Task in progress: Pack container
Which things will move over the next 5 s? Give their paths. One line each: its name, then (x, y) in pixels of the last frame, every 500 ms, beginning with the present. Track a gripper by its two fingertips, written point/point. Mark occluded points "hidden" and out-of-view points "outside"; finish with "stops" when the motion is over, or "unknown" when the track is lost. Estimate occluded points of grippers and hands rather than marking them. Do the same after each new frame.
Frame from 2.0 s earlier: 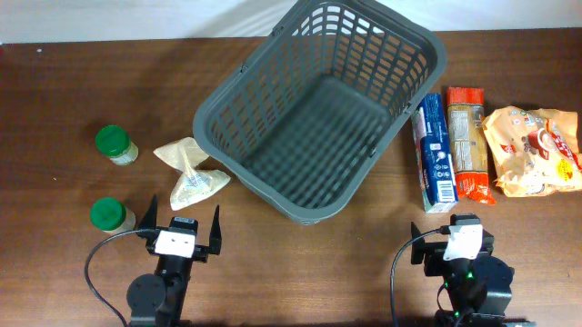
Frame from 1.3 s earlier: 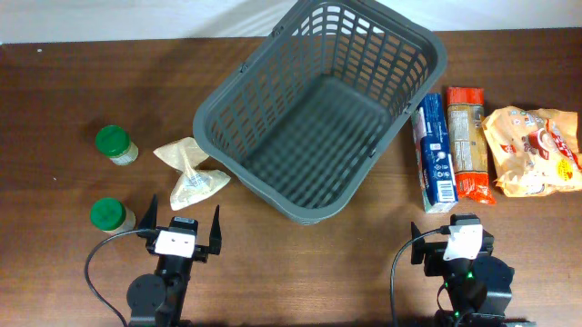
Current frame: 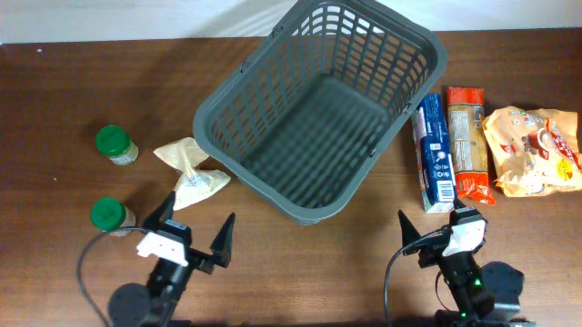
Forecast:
grey plastic basket: (320, 109) (320, 109) (320, 109) (320, 109) (320, 109) (320, 109) (320, 109) (322, 103) (328, 90) (336, 83) (343, 83)
robot's left gripper: (177, 196)/(226, 211) (144, 130)/(205, 141) (165, 83)/(179, 87) (304, 171)/(304, 171) (344, 213)/(344, 213) (354, 198)/(354, 198) (357, 209)/(357, 209) (351, 222)/(351, 222) (310, 193)/(310, 193) (264, 160)/(264, 160) (231, 139)/(231, 139)
robot's right gripper: (405, 212)/(451, 201) (423, 169)/(475, 153) (428, 77)/(467, 58) (448, 41)/(448, 41) (410, 67)/(410, 67) (412, 76)/(412, 76) (410, 81)/(410, 81) (410, 84)/(410, 84) (410, 96)/(410, 96) (407, 103)/(407, 103) (408, 94)/(408, 94)

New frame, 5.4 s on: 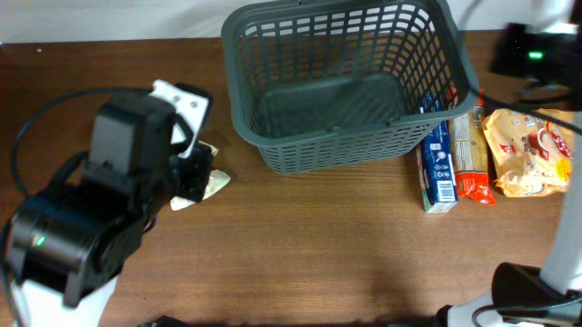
grey plastic basket: (348, 83) (348, 83) (322, 84) (318, 84) (314, 84) stops
orange Nescafe coffee bag: (535, 152) (535, 152) (535, 152) (535, 152) (535, 152) (534, 151) (533, 150) (537, 134) (486, 78) (380, 49) (329, 76)
robot's left gripper: (188, 139)/(191, 140) (186, 144)/(189, 145) (186, 144)/(189, 145) (141, 137)/(208, 147) (100, 142)/(169, 139) stops
robot's right gripper: (501, 47)/(501, 47) (494, 71)/(494, 71) (442, 85)/(442, 85) (472, 83)/(483, 86) (534, 93)/(580, 115) (514, 141)/(560, 151) (527, 156)/(532, 156) (523, 156)/(529, 158) (535, 22)/(543, 23) (371, 41)/(377, 39) (331, 78)/(336, 76)

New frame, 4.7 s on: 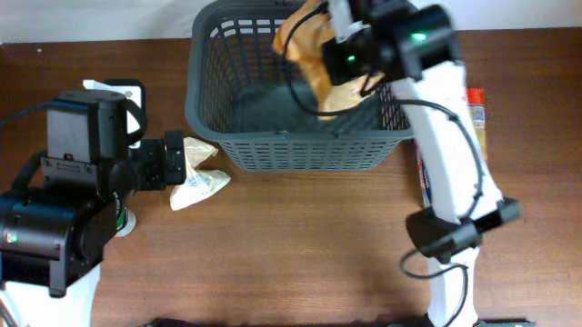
orange Nescafe coffee bag: (329, 60) (329, 86) (331, 96) (314, 104) stops
spaghetti packet with red ends: (468, 145) (468, 145) (468, 145) (468, 145) (468, 145) (468, 145) (463, 121) (455, 80) (447, 40) (335, 47) (298, 76)
robot's right gripper: (334, 62)/(339, 60) (335, 85)/(340, 83) (321, 93)/(358, 77) outside (492, 80)/(540, 93) (455, 132)/(495, 143) (457, 156)/(472, 160) (485, 136)/(487, 136) (467, 11)/(469, 11) (340, 56)/(340, 54) (318, 83)/(318, 79)

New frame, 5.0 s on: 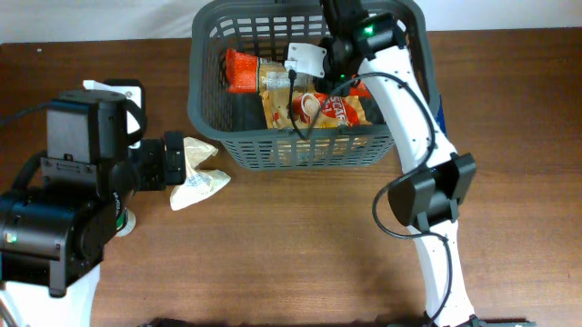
spaghetti packet with red ends: (298, 75) (299, 85) stops
blue Kleenex tissue pack: (433, 153) (433, 153) (433, 153) (435, 153) (437, 153) (468, 111) (422, 40) (326, 60) (306, 95) (301, 110) (299, 114)
robot's right gripper: (318, 81)/(318, 80) (327, 90)/(341, 43) outside (457, 117)/(496, 133) (420, 155)/(449, 162) (457, 134)/(460, 135) (440, 19)/(444, 16) (319, 64)/(320, 59) (314, 109)/(324, 81) (337, 38)/outside outside

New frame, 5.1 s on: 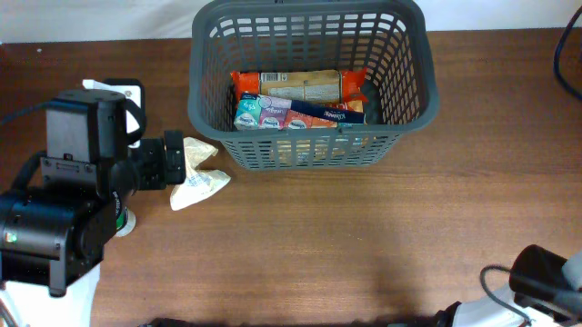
cream plastic pouch: (192, 174) (192, 174) (192, 174) (192, 174) (176, 141) (149, 87) (122, 33) (256, 46) (286, 65) (275, 80) (275, 80)
robot's left gripper: (99, 142)/(169, 139) (91, 137)/(160, 134) (111, 156)/(158, 140) (161, 164)/(199, 152) (189, 162)/(189, 162) (180, 142)/(180, 142) (92, 11)/(92, 11) (261, 35)/(261, 35) (271, 52)/(272, 55) (192, 6)/(235, 43) (52, 88)/(106, 82)
robot's right gripper: outside (541, 93)/outside stops

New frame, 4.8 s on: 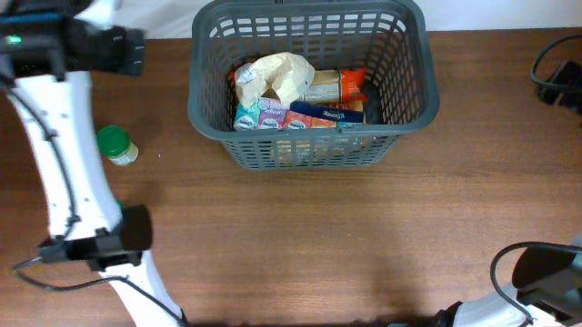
small jar with green lid: (116, 145) (116, 145) (116, 145) (117, 146) (113, 133) (101, 99) (123, 20) (297, 47) (365, 106) (376, 121) (376, 121)
robot's left gripper: (68, 43)/(131, 52) (86, 144)/(128, 133) (88, 143)/(128, 133) (104, 157)/(140, 147) (111, 157)/(136, 150) (97, 133)/(122, 126) (104, 10)/(140, 16) (298, 22)/(313, 56) (367, 87)/(371, 114) (327, 45)/(351, 86) (80, 63)/(139, 63)

